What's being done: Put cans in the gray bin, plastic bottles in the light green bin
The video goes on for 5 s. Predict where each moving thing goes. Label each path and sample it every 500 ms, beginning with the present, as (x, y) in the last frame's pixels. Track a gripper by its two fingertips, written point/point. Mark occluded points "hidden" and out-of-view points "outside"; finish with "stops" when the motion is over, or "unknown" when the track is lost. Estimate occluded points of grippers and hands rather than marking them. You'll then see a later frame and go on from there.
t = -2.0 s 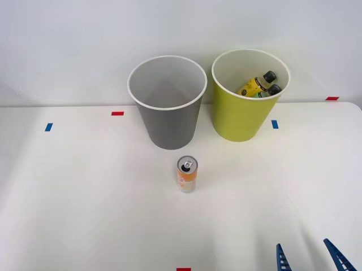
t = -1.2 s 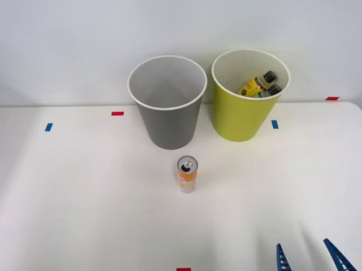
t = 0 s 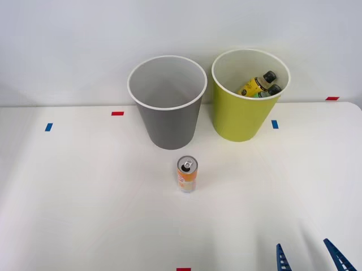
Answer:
robot's right gripper: (281, 247)/(325, 242) (281, 247)/(325, 242) (281, 247)/(325, 242) (278, 255)/(320, 251) (264, 256)/(306, 243) (232, 239)/(272, 222) (209, 222)/(244, 201) (193, 203)/(227, 184) (182, 194)/(216, 176) (173, 179)/(206, 163) (169, 176)/(202, 160)

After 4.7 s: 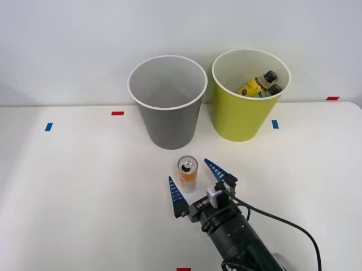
orange and white drink can: (187, 174) (187, 174) (189, 174) (191, 173) (193, 161) (197, 140) (192, 98) (184, 68) (177, 52) (173, 57) (173, 85)
robot's right gripper: (171, 178)/(204, 161) (169, 176)/(201, 160) (177, 172)/(196, 163) (187, 166)/(188, 166) (189, 157)/(189, 157) (191, 131)/(191, 131) (187, 87)/(188, 86) (180, 49)/(180, 49) (170, 38)/(171, 38) (164, 37)/(176, 35) (151, 46)/(189, 37)

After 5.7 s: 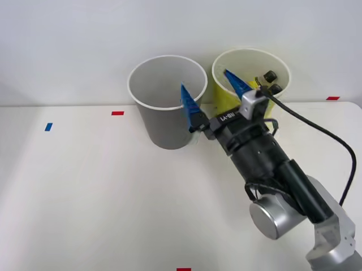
robot's right gripper: (184, 87)/(223, 73) (227, 127)/(269, 116) (270, 173)/(314, 168) (290, 195)/(335, 197) (299, 203)/(345, 208) (293, 205)/(340, 209) (284, 215)/(329, 217) (273, 243)/(319, 239) (259, 255)/(304, 248) (261, 259)/(308, 252) (261, 259)/(308, 252)

